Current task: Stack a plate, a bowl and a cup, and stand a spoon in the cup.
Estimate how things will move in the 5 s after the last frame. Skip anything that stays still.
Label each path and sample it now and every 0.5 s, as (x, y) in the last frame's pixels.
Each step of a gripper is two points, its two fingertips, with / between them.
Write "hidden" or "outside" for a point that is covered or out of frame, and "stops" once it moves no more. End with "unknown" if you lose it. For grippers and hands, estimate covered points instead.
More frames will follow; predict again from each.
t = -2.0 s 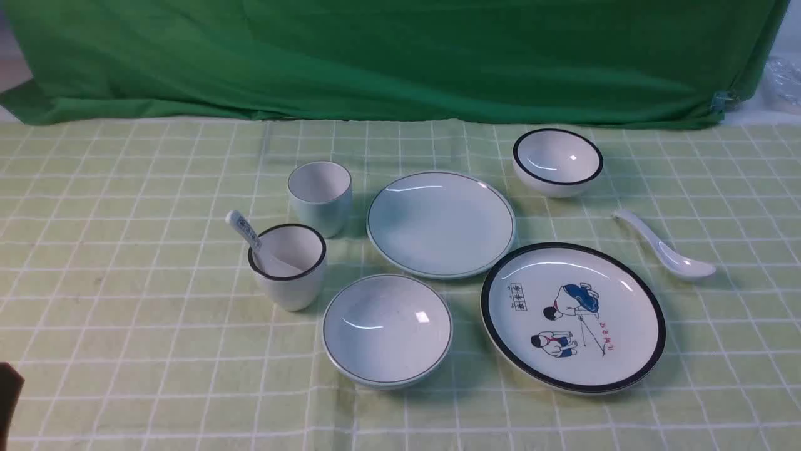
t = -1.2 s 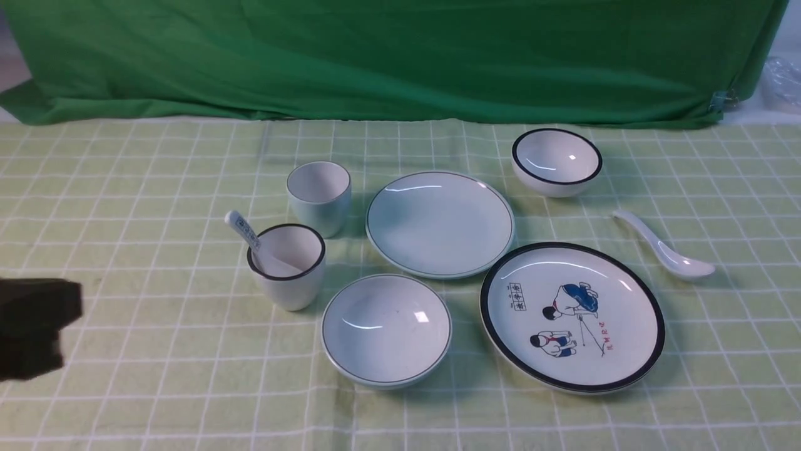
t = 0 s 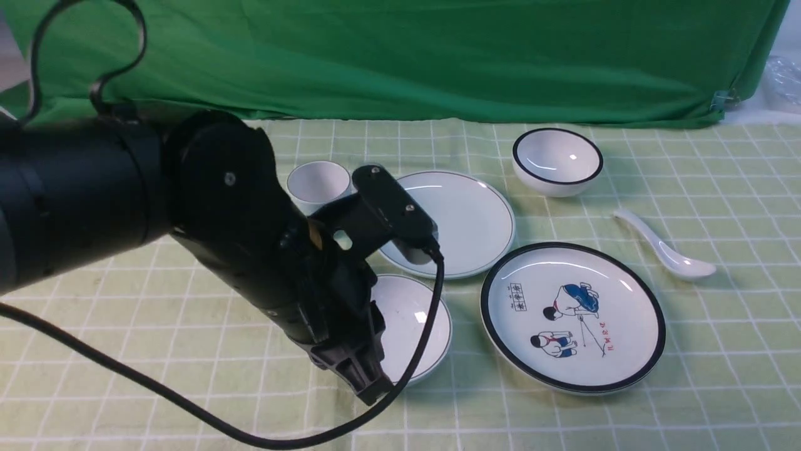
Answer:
pale bowl with thin rim: (387, 331) (387, 331) (387, 331) (396, 299) (434, 207) (435, 216) (438, 228) stops
pale cup with thin rim: (319, 199) (319, 199) hidden hidden (319, 199) (319, 199) (319, 199) (319, 199) (317, 197) (333, 188) (434, 191)
robot's left gripper: (373, 353)/(374, 355) (387, 337)/(388, 339) (403, 350)/(416, 392) (410, 353)/(412, 359) (460, 219)/(462, 223) (459, 249)/(461, 256) (449, 190)/(476, 241) (327, 155)/(332, 162) (325, 177)/(346, 206) (335, 182)/(337, 184) (455, 231)/(456, 234)

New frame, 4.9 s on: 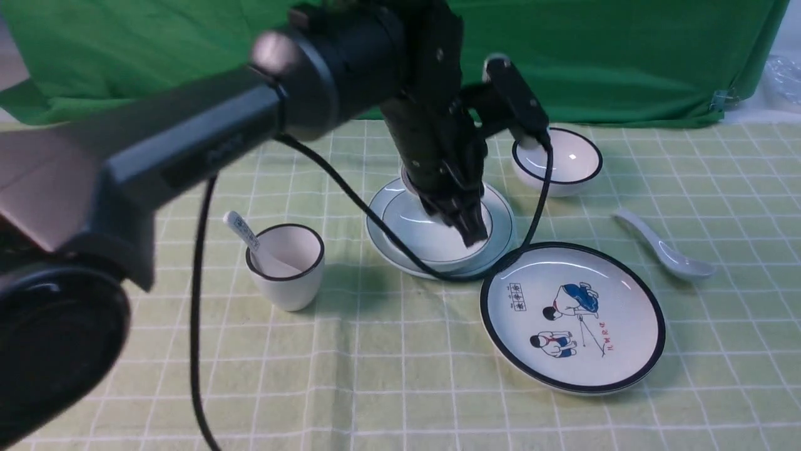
pale cup with thin rim: (434, 188) (434, 205) (436, 209) (439, 210) stops
plain white ceramic spoon: (666, 248) (666, 248) (666, 248) (666, 248) (666, 248) (666, 248) (661, 251) (662, 248) (578, 172) (476, 137) (450, 139)
robot's left gripper: (457, 210)/(459, 213) (452, 229)/(453, 232) (446, 232)/(452, 246) (432, 169)/(455, 214) (370, 130)/(370, 131) (241, 207)/(241, 207) (245, 209)/(245, 209) (244, 216)/(244, 217) (234, 206)/(234, 206) (233, 194)/(233, 194) (232, 192)/(232, 193)
robot's right gripper: outside outside outside (792, 319)/outside (665, 233)/(700, 228) (627, 219)/(657, 212) (621, 234)/(636, 230) (629, 236)/(640, 233) (573, 115)/(587, 112) (447, 103)/(463, 98) (443, 102)/(457, 100)

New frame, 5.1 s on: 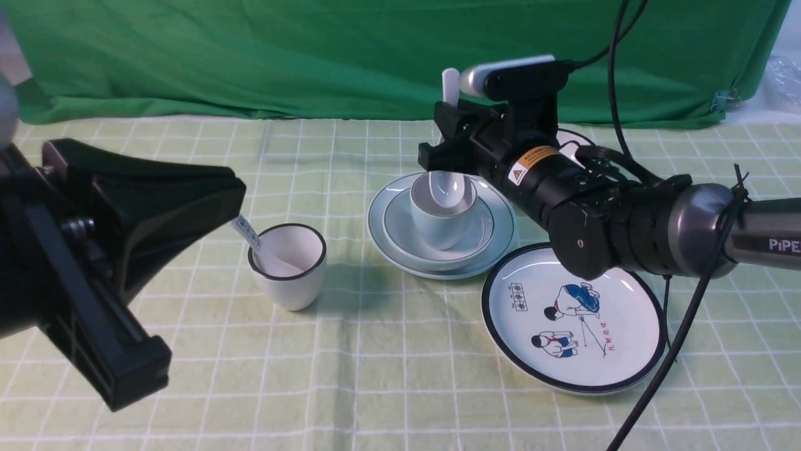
plain white ceramic spoon: (448, 140) (442, 165) (441, 173) stops
robot's left gripper: (232, 192)/(232, 192) (232, 192)/(232, 192) (179, 236)/(180, 236) (156, 339)/(157, 339) (195, 431)/(195, 431) (196, 435)/(196, 436) (196, 436)/(197, 436) (196, 434)/(196, 434) outside/(0, 371) (7, 392)/(7, 392) (6, 392)/(7, 392)
robot's right gripper: (440, 110)/(454, 108) (430, 144)/(454, 139) (526, 113)/(533, 110) (674, 264)/(681, 260) (771, 269)/(776, 268) outside outside outside outside stops

